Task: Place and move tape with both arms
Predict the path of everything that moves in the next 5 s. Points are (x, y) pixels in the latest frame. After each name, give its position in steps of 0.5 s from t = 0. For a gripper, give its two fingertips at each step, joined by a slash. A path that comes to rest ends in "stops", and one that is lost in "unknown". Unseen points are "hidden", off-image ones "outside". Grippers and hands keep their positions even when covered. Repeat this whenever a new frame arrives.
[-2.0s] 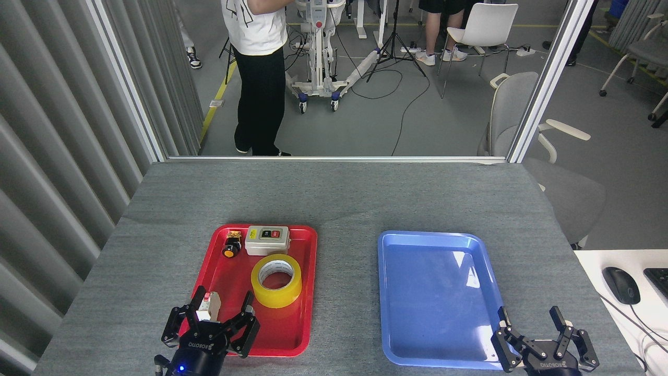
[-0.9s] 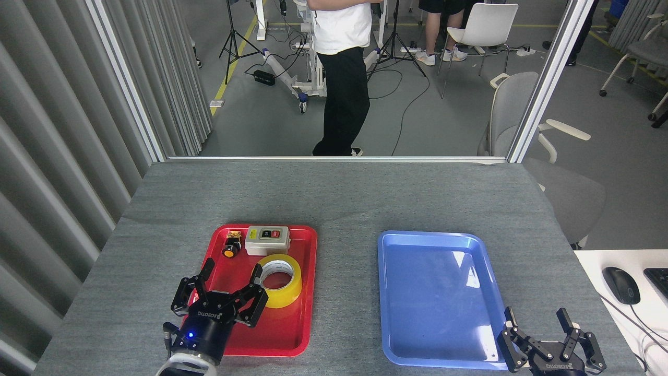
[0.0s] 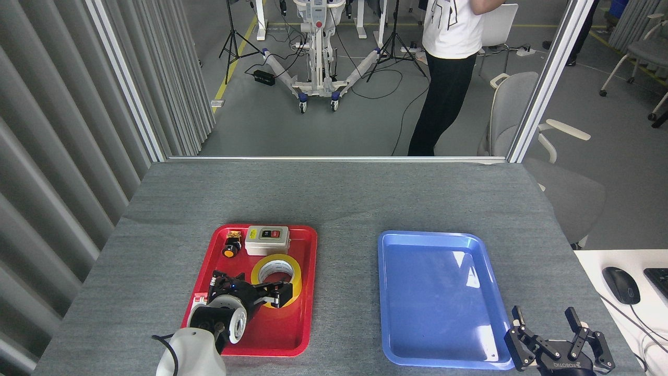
yellow tape roll: (277, 281) (277, 281) (277, 281) (277, 281) (277, 281) (273, 283) (270, 280) (274, 270) (285, 257) (305, 290) (333, 325)
robot's left gripper: (244, 276)/(283, 279) (246, 268)/(283, 275) (235, 261)/(271, 269) (246, 264)/(273, 273) (250, 267)/(268, 273) (250, 269)/(263, 274) (250, 267)/(258, 271) (253, 267)/(259, 268) (270, 257)/(275, 256) (295, 284)/(298, 282) (323, 326)/(325, 326)
robot's right gripper: (567, 308)/(517, 307) (568, 307)/(518, 307) (571, 309)/(520, 308) (570, 311)/(519, 309) (572, 312)/(522, 310) (569, 313)/(519, 310) (570, 313)/(519, 310) (572, 309)/(522, 307) (557, 302)/(511, 303) (559, 299)/(512, 301) (553, 296)/(509, 299)

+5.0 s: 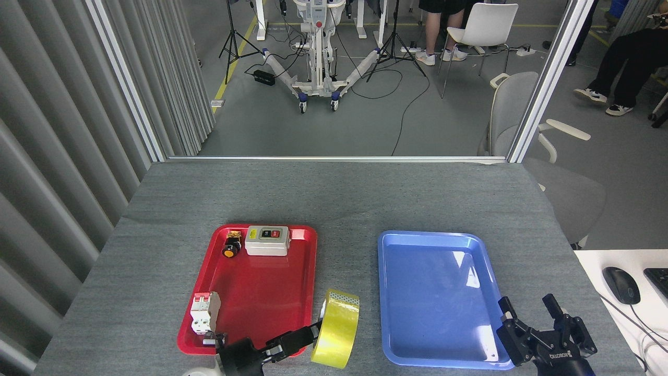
yellow tape roll: (335, 328) (366, 320) (383, 321) (383, 319) (382, 315) (381, 314) (381, 316) (381, 318) (395, 300) (462, 264) (457, 276)
robot's left gripper: (325, 326)/(327, 325) (352, 321)/(356, 320) (370, 320)/(373, 318) (370, 317)/(374, 315) (368, 314)/(372, 312) (367, 312)/(371, 310) (366, 314)/(370, 312) (341, 309)/(357, 299) (316, 305)/(332, 297) (240, 267)/(266, 267) (193, 251)/(236, 257)
robot's right gripper: (549, 295)/(507, 298) (471, 315)/(459, 327) (429, 329)/(426, 360) (400, 313)/(396, 347) (389, 319)/(385, 348) (380, 327)/(377, 344) (377, 331)/(375, 341) (375, 333)/(374, 341) (385, 312)/(383, 321) (452, 266)/(447, 269) (449, 282)/(443, 284)

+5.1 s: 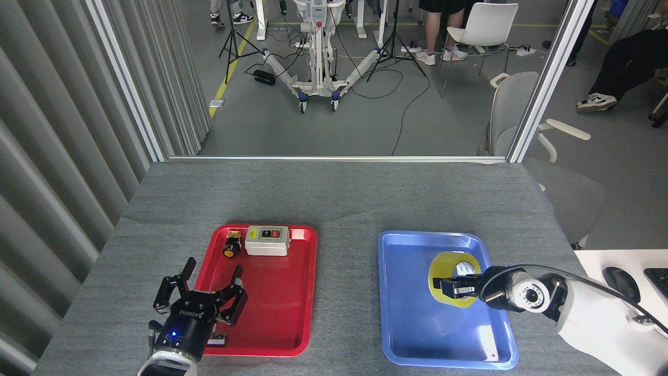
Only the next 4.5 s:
yellow tape roll: (455, 279) (448, 279) (439, 282) (434, 283) stops
robot's left gripper: (194, 255)/(237, 261) (196, 271)/(238, 276) (186, 276)/(229, 282) (172, 283)/(217, 289) (170, 284)/(216, 289) (169, 284)/(215, 289) (169, 271)/(214, 275) (158, 275)/(204, 277) (162, 282)/(206, 282) (158, 281)/(202, 280)
robot's right gripper: (443, 282)/(437, 284) (434, 283)/(428, 283) (424, 287)/(415, 288) (434, 283)/(413, 283) (439, 271)/(418, 272) (484, 248)/(451, 252) (516, 247)/(477, 253) (553, 264)/(508, 267) (561, 287)/(512, 290) (553, 291)/(504, 294)

